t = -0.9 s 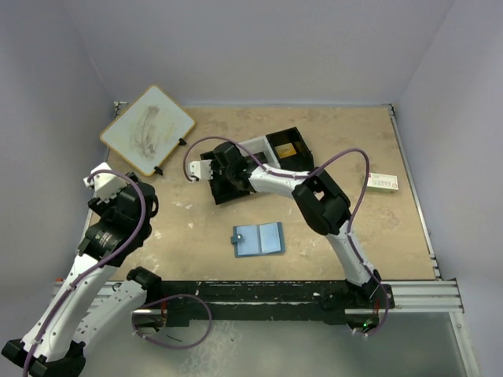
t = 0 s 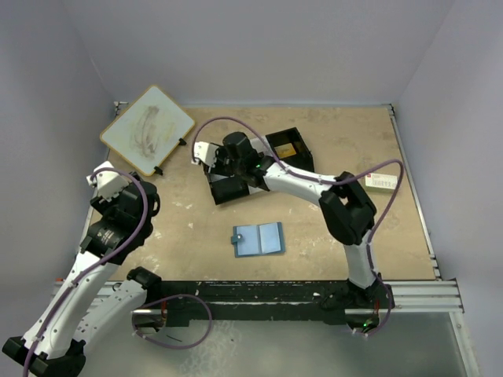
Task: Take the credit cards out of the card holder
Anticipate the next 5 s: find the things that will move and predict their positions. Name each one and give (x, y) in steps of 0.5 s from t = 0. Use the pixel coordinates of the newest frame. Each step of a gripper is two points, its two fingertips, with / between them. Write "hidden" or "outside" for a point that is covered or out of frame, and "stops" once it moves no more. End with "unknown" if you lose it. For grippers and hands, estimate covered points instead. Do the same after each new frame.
blue card holder: (259, 240) (259, 240) (259, 240) (251, 242) (238, 247) (237, 246) (239, 245) (247, 241) (256, 239) (261, 238) (262, 238)
robot's left gripper: (120, 202)/(139, 188) (123, 201)/(143, 187) (129, 201)/(149, 188) (131, 201)/(150, 189) (133, 201)/(152, 189) (195, 226)/(210, 220) (206, 246)/(220, 242) (224, 249)/(230, 248) (229, 248)/(234, 247) (228, 247)/(232, 246) (214, 240)/(218, 238)
robot's right gripper: (214, 164)/(217, 154) (251, 196)/(267, 191) (262, 230)/(279, 228) (262, 238)/(270, 237) (255, 239)/(257, 238) (249, 241)/(257, 240) (250, 246)/(256, 246) (245, 241)/(247, 241) (262, 236)/(263, 236) (267, 231)/(280, 229) (246, 238)/(265, 231)

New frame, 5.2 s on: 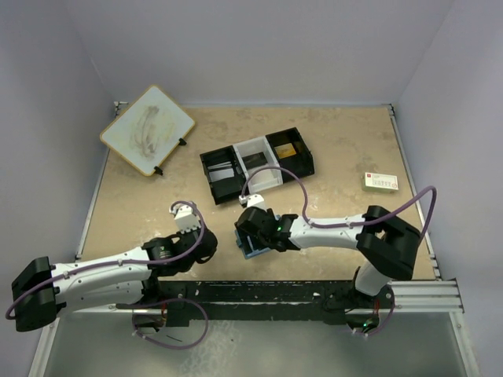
blue card holder: (262, 237) (259, 237) (257, 236) (256, 240) (258, 242) (262, 240) (263, 239) (247, 242) (247, 237) stops
robot's left gripper: (211, 240)/(215, 238) (210, 240)/(214, 239) (209, 241)/(214, 239) (209, 241)/(214, 239) (211, 241)/(215, 239) (212, 240)/(216, 239) (214, 240)/(218, 239) (215, 240)/(219, 239) (223, 244)/(227, 243) (225, 244)/(230, 244) (216, 235)/(225, 233)
robot's right gripper: (245, 244)/(264, 236) (242, 244)/(258, 236) (246, 240)/(254, 237) (252, 242)/(254, 241) (249, 243)/(258, 239) (251, 234)/(262, 232) (259, 236)/(260, 235) (255, 239)/(256, 239) (254, 230)/(254, 230) (258, 231)/(259, 231) (265, 211)/(281, 210)

